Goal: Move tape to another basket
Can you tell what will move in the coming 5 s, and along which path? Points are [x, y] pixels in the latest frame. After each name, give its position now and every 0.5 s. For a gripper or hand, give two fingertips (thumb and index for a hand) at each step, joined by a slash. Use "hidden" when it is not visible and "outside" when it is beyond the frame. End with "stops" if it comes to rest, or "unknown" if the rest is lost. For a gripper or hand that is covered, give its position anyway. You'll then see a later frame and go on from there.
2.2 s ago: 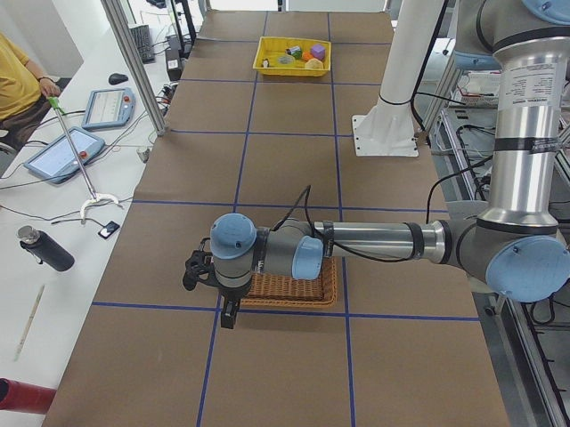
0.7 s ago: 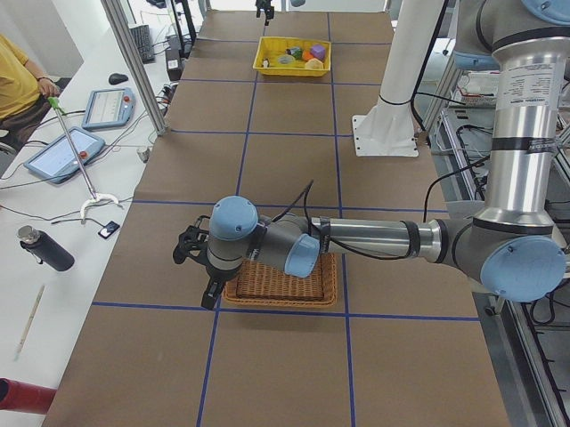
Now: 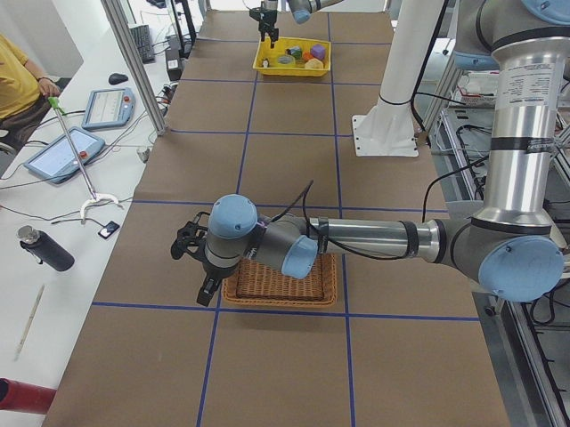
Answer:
yellow tape roll: [285, 61] [285, 61] [284, 60] [281, 57] [278, 55] [270, 55] [261, 64] [257, 80] [261, 97] [264, 104] [268, 108]
human hand (person's left) on the right: [54, 92]/[59, 95] [54, 92]/[59, 95] [54, 92]/[59, 95] [54, 92]/[59, 95] [54, 92]/[59, 95] [54, 92]/[59, 95] [54, 92]/[59, 95] [54, 92]/[59, 95] [38, 82]/[38, 90] [36, 82]/[36, 89] [40, 84]/[41, 90]
human hand (person's right) on the left: outside outside outside outside [2, 62]/[5, 59] [1, 62]/[4, 58] [2, 61]/[4, 57] [4, 58]/[10, 60] [18, 73]/[26, 76] [22, 82]/[30, 84] [18, 79]/[24, 80]
robot's left gripper: [206, 299]/[222, 269] [205, 299]/[221, 269] [206, 299]/[222, 269] [206, 300]/[222, 270] [207, 300]/[222, 270] [204, 296]/[221, 267] [202, 285]/[221, 257] [198, 252]/[214, 225] [206, 201]/[217, 175] [231, 158]/[241, 134] [248, 134]/[260, 111]
robot's right gripper: [272, 52]/[264, 45] [280, 58]/[272, 52] [283, 62]/[276, 57] [281, 63]/[278, 61] [276, 55]/[274, 53] [267, 49]/[265, 47] [256, 62]/[255, 61] [255, 77]/[254, 76] [257, 92]/[257, 91] [261, 101]/[260, 100] [267, 108]/[266, 107]

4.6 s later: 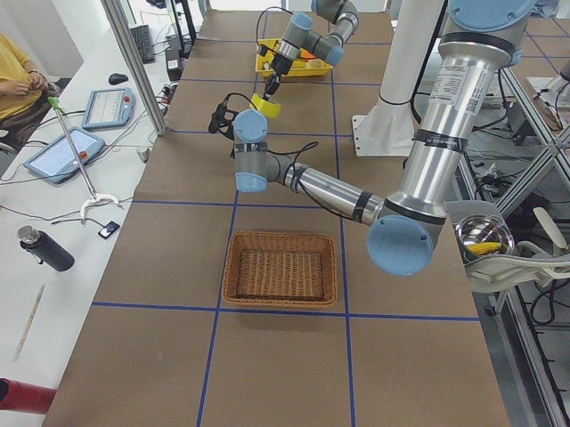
yellow tape roll: [265, 106] [269, 109] [273, 113] [277, 116] [276, 117] [276, 117] [275, 117] [275, 117] [275, 117] hidden hidden
human hand (person's left) on the right: [36, 82]/[36, 89] [42, 84]/[43, 90] [48, 86]/[51, 91] [54, 89]/[59, 92] [54, 89]/[59, 93] [54, 89]/[59, 93] [54, 90]/[58, 93] [53, 90]/[58, 93] [53, 90]/[58, 93] [53, 90]/[58, 93] [58, 83]/[64, 87]
human hand (person's right) on the left: [22, 84]/[30, 86] [16, 78]/[22, 78] [10, 72]/[15, 70] [3, 65]/[7, 61] outside outside outside outside outside outside outside
robot's left gripper: [237, 149]/[248, 125] [251, 132]/[263, 110] [259, 129]/[271, 108] [261, 128]/[274, 106] [263, 128]/[276, 107] [265, 128]/[277, 108] [268, 125]/[275, 113] [269, 124]/[275, 112] [268, 126]/[275, 114] [266, 133]/[272, 120] [263, 157]/[269, 143]
robot's right gripper: [262, 103]/[261, 102] [269, 109]/[268, 108] [271, 111]/[270, 110] [270, 113]/[269, 112] [270, 112]/[269, 111] [270, 112]/[269, 111] [266, 108]/[264, 106] [269, 105]/[265, 102] [281, 98]/[276, 97] [267, 91]/[263, 87] [252, 70]/[249, 61]

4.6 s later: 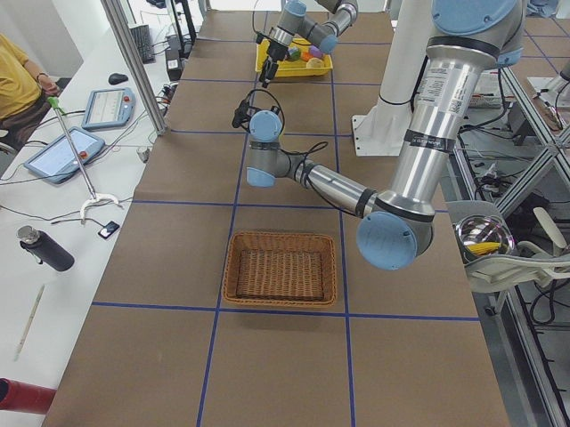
yellow tape roll: hidden hidden [270, 213] [274, 235] [274, 256] [266, 263] [259, 270] [255, 269] [257, 261] [260, 255] [260, 256]
human hand (person's left) on the right: [53, 90]/[58, 93] [60, 81]/[65, 84] [66, 72]/[73, 75] outside outside outside [88, 51]/[96, 53] [67, 54]/[72, 59] [61, 69]/[66, 73] [60, 82]/[67, 84] [58, 77]/[66, 82]
human hand (person's right) on the left: outside outside [66, 42]/[72, 44] [80, 45]/[86, 48] [92, 48]/[98, 52] [92, 48]/[98, 52] [93, 48]/[99, 52] [87, 45]/[94, 50] [72, 64]/[80, 68] [60, 82]/[67, 86] [56, 76]/[65, 82]
robot's left gripper: [264, 136]/[270, 123] [264, 168]/[270, 154] [272, 212]/[277, 196] [278, 252]/[282, 235] [276, 281]/[276, 264] [280, 297]/[279, 279] [262, 286]/[261, 268] [259, 287]/[258, 261] [257, 287]/[257, 257] [246, 278]/[248, 248] [218, 285]/[233, 256]
robot's right gripper: [261, 87]/[258, 81] [252, 63]/[248, 53] [257, 39]/[252, 29] [267, 24]/[262, 15] [275, 17]/[272, 9] stops

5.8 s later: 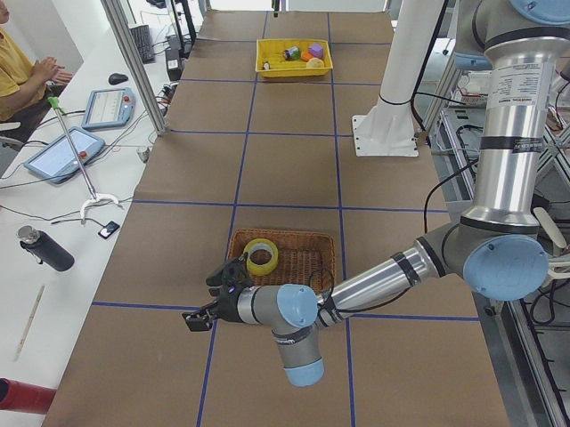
human hand (person's left) on the right: [59, 70]/[72, 75] [41, 51]/[53, 54] [30, 43]/[39, 42] [32, 47]/[39, 44] [39, 54]/[46, 52] [38, 56]/[47, 58] [40, 57]/[50, 61] [43, 58]/[55, 64] [50, 60]/[63, 68] [51, 58]/[62, 66] [48, 54]/[57, 62]
human hand (person's right) on the left: [49, 59]/[61, 66] [35, 47]/[47, 49] [30, 42]/[42, 44] [34, 45]/[44, 46] [36, 50]/[45, 51] [33, 53]/[44, 58] [39, 54]/[50, 61] [45, 56]/[55, 65] [49, 62]/[60, 68] [49, 58]/[59, 62] [47, 53]/[56, 55]
robot's left gripper: [179, 323]/[204, 302] [182, 356]/[205, 329] [205, 372]/[221, 340] [222, 379]/[235, 346] [232, 362]/[244, 329] [237, 341]/[248, 309] [240, 326]/[254, 294] [252, 328]/[266, 296] [256, 332]/[269, 299] stops

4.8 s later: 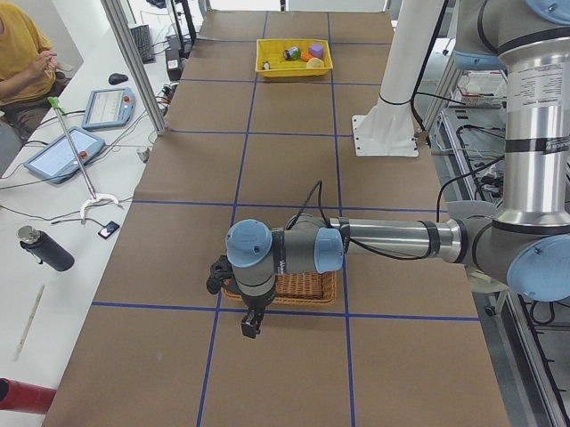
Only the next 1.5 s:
robot's left gripper: [256, 331]/[269, 299] [264, 328]/[277, 296] stops

